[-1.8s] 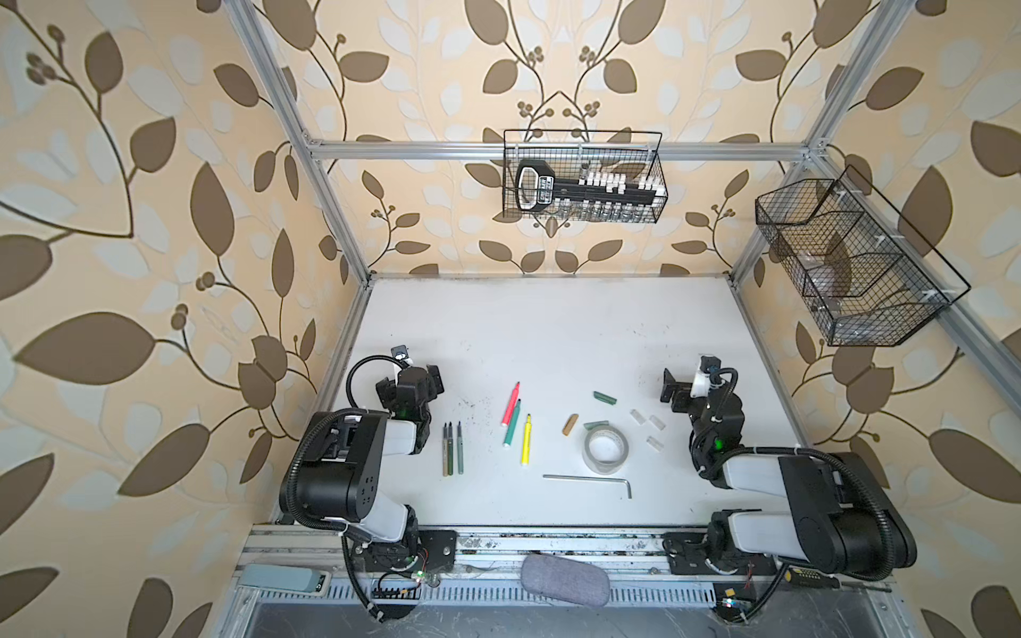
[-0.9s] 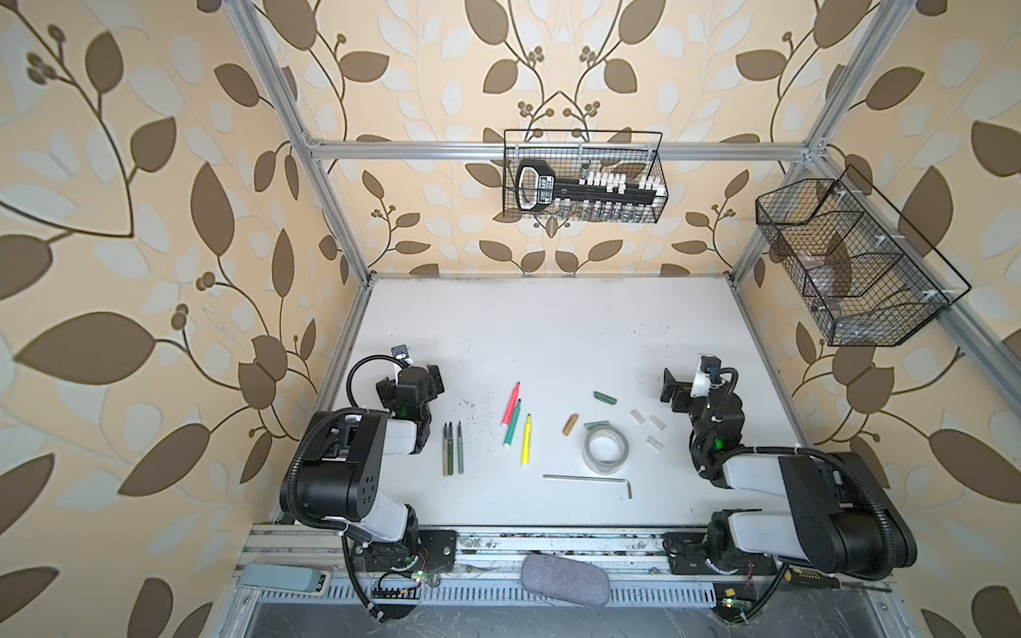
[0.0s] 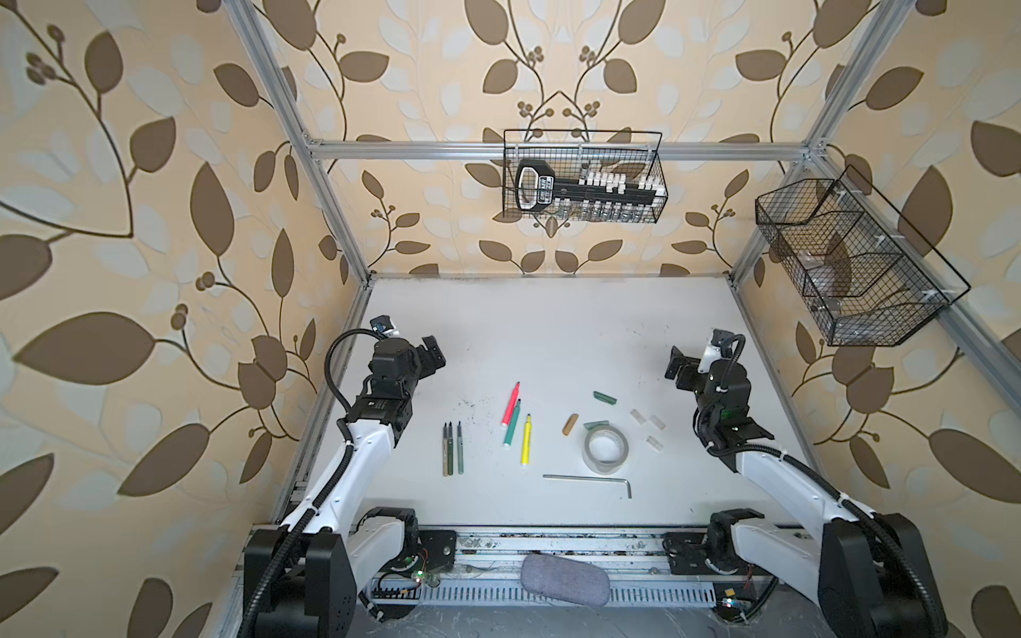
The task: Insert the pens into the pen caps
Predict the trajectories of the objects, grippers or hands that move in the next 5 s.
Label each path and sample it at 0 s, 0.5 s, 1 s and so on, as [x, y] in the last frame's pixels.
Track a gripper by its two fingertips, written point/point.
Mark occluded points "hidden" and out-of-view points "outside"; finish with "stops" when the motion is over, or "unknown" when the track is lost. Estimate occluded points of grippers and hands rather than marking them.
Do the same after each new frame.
light green pen: [459, 448] [459, 448] [459, 448] hidden hidden hidden hidden hidden [534, 432] stops
left gripper: [388, 338]/[431, 337] [403, 375]/[441, 372] [418, 412]/[451, 407] [443, 439]/[470, 434] [461, 451]/[484, 446] [471, 449]/[486, 447] [485, 447]/[491, 447] [511, 453]/[518, 453] [524, 443]/[532, 443] stops
right gripper: [673, 348]/[713, 356] [683, 355]/[722, 372] [692, 362]/[731, 388] [672, 362]/[708, 383] [660, 359]/[695, 376] [657, 360]/[692, 376] [657, 359]/[691, 375] [643, 357]/[672, 377] [577, 386]/[597, 414] [543, 402]/[556, 427] [530, 410]/[539, 424]

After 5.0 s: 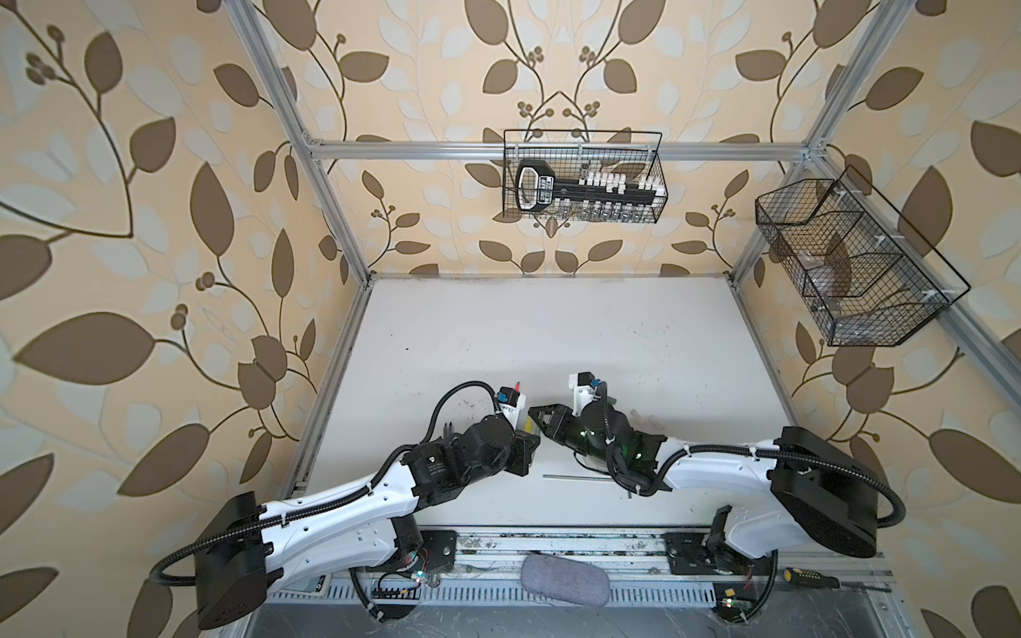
light green pen: [531, 434] [533, 434] [521, 426] [504, 403] [503, 385] stops
roll of clear tape: [605, 448] [605, 448] [605, 448] [605, 448] hidden [605, 448] [588, 457] [576, 463] stops
left gripper: [528, 437]/[536, 439] [530, 437]/[539, 439] [518, 430]/[528, 431] [500, 407]/[510, 407] [499, 389]/[510, 389] stops
right gripper: [530, 410]/[539, 424] [531, 410]/[540, 423] [540, 407]/[551, 427] [549, 416]/[561, 444] [560, 431]/[569, 458] [608, 421]/[611, 444] [613, 427]/[614, 447] [597, 420]/[600, 439] [597, 413]/[600, 432] [598, 417]/[601, 438] [598, 421]/[601, 442]

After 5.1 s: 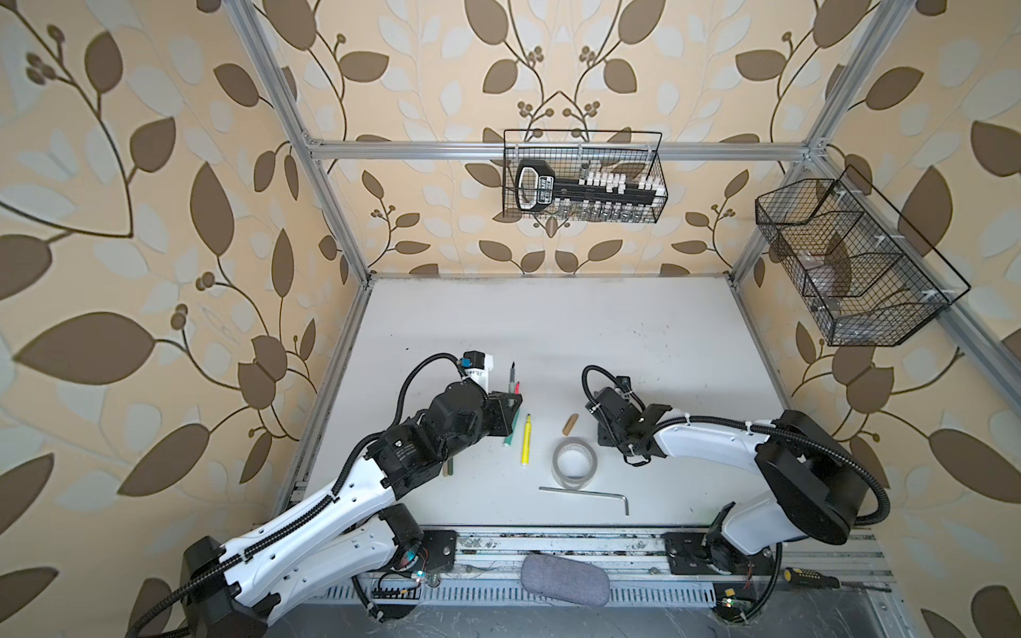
right gripper: [598, 421]/[601, 442] [603, 426]/[607, 447] [608, 426]/[611, 446] [611, 417]/[612, 435] [611, 412]/[611, 430] [606, 417]/[606, 436] [603, 419]/[603, 437] [597, 415]/[597, 431] [594, 414]/[594, 428] [592, 412]/[593, 422] [589, 410]/[591, 418]

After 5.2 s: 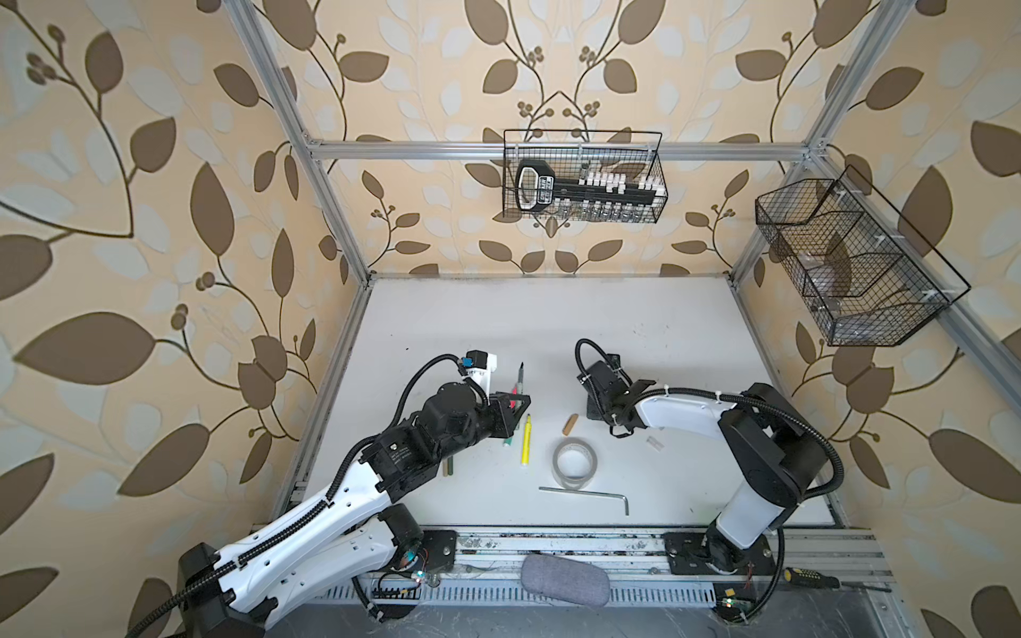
light green pen: [518, 392] [544, 407] [558, 405] [567, 404] [576, 402] [576, 400] [576, 400] [573, 402] stops
light green pen cap: hidden hidden [601, 392] [601, 374] [600, 356] [592, 351] [589, 352] [584, 363] [579, 375] stops
left gripper: [515, 394]/[526, 397] [541, 408]/[552, 413] [555, 405]/[566, 410] [564, 404]/[576, 410] [573, 404]/[585, 410] [573, 402]/[584, 408] [573, 402]/[584, 408] [569, 404]/[581, 408] [567, 406]/[578, 411] stops
right gripper: [589, 410]/[590, 418] [594, 413]/[594, 421] [600, 396]/[603, 402] [598, 376]/[604, 379] [597, 356]/[605, 356] [589, 351]/[598, 351] [584, 352]/[594, 352] [580, 363]/[590, 363] [575, 375]/[585, 375] [569, 384]/[580, 385] [569, 380]/[583, 390]

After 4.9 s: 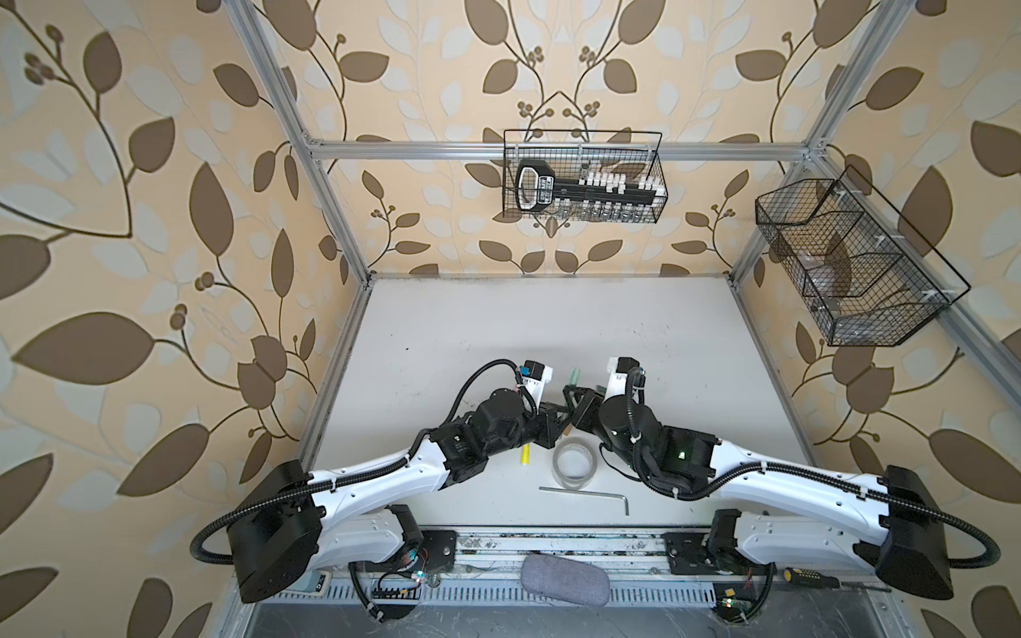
light green pen: [566, 407] [571, 402] [571, 402] [571, 402] [567, 402] [558, 399] [522, 357] hidden hidden hidden hidden
light green pen cap: [573, 381] [577, 378] [577, 378] [577, 378] [576, 379] [567, 376] [523, 329] hidden hidden hidden hidden
left gripper: [562, 410]/[571, 415] [568, 405]/[579, 410] [568, 405]/[579, 410] [567, 405]/[580, 410] [563, 406]/[574, 411] [554, 404]/[565, 410] [518, 357]/[531, 359] [497, 383]/[506, 383] [490, 391]/[498, 392] [483, 399]/[492, 401] [476, 403]/[491, 404]
right gripper: [565, 388]/[579, 391] [582, 359]/[594, 389] [570, 360]/[583, 386] [569, 365]/[580, 385] [567, 365]/[577, 391] [564, 372]/[575, 404] [566, 386]/[577, 421] [641, 364]/[648, 396] [668, 379]/[678, 403] [691, 392]/[704, 408] [689, 392]/[704, 408]

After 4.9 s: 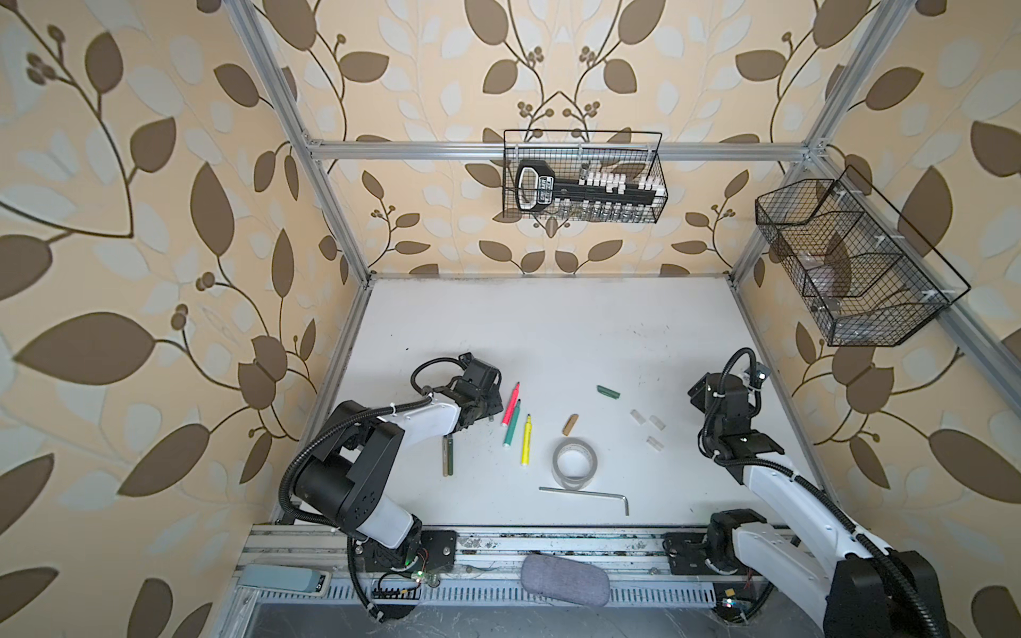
left gripper: [480, 400]/[495, 402] [447, 418]/[471, 418] [448, 439]/[469, 438] [445, 446]/[466, 445] [445, 451]/[466, 449] [446, 453]/[467, 451] [451, 452]/[470, 450] [444, 448]/[463, 446] [446, 452]/[465, 450] [450, 449]/[470, 447] [465, 450]/[477, 449]

